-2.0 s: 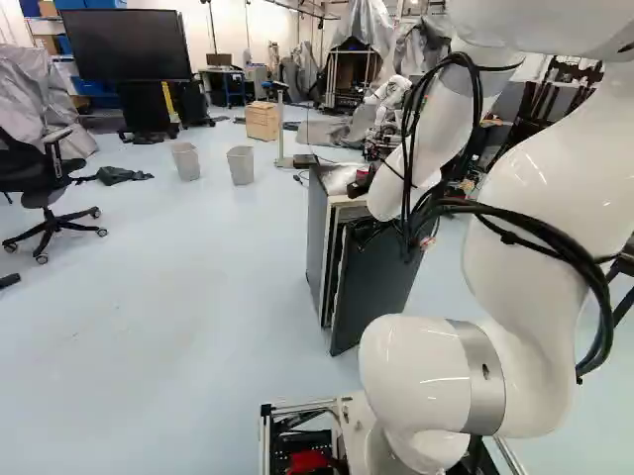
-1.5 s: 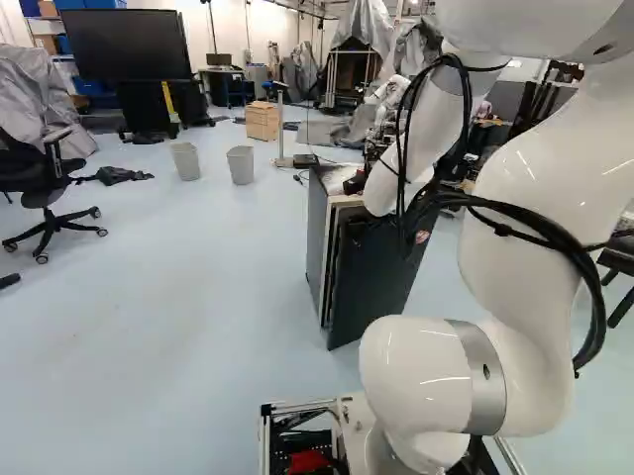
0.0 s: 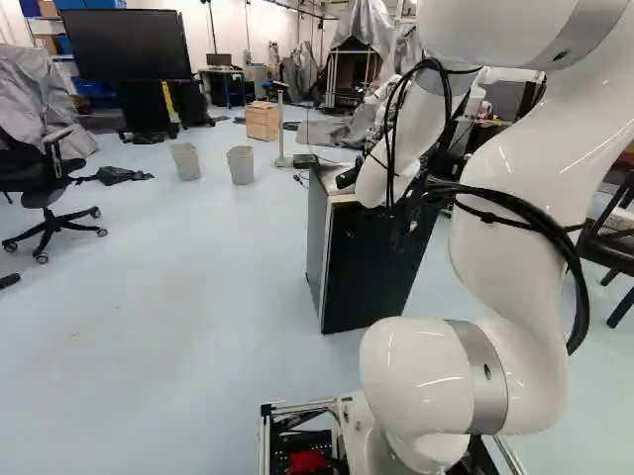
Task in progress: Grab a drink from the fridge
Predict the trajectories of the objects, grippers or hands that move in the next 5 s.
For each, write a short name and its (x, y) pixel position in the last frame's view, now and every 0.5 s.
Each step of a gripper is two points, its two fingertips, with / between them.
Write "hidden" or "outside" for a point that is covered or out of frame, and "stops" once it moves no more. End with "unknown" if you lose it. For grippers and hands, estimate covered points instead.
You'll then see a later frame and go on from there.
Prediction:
robot's right gripper: (350, 234)/(379, 217) (349, 234)/(379, 218) (346, 230)/(378, 216) (345, 223)/(380, 213) (344, 213)/(381, 206) (345, 198)/(383, 195) (348, 188)/(385, 188) (348, 187)/(385, 188) (349, 179)/(384, 182) (344, 176)/(379, 178) (339, 174)/(374, 175)

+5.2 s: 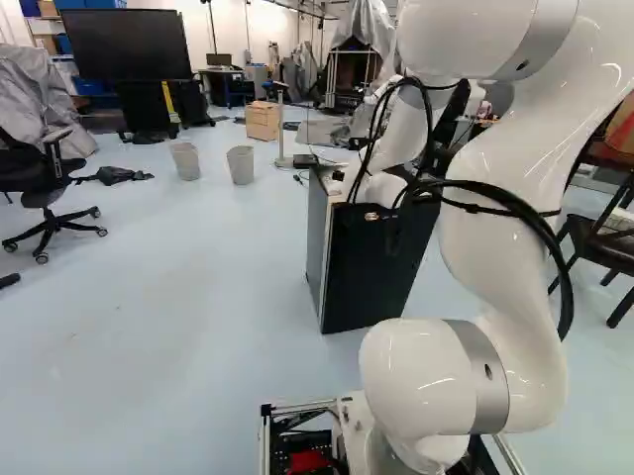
robot's right gripper: (338, 173)/(371, 174) (339, 175)/(374, 176) (343, 176)/(378, 178) (342, 176)/(377, 178) (351, 176)/(366, 177) (352, 176)/(365, 176) (353, 170)/(366, 171) (354, 165)/(366, 166) (353, 165)/(366, 166) (350, 169)/(364, 170) (346, 180)/(360, 180)

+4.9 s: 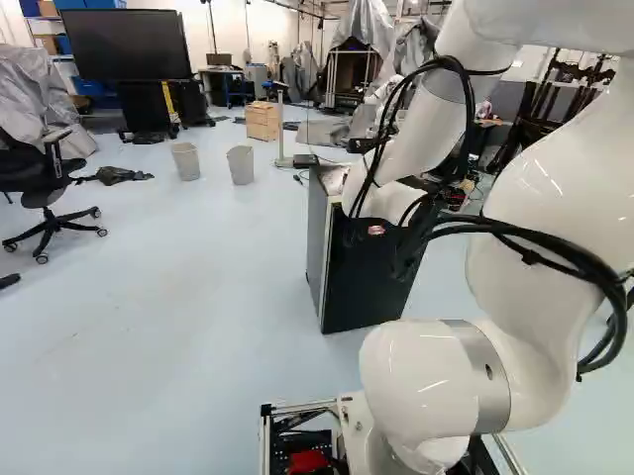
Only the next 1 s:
red drink can: hidden (348, 196) (348, 209)
robot's right gripper: (347, 177)/(361, 177) (342, 192)/(357, 192) (341, 205)/(356, 204)

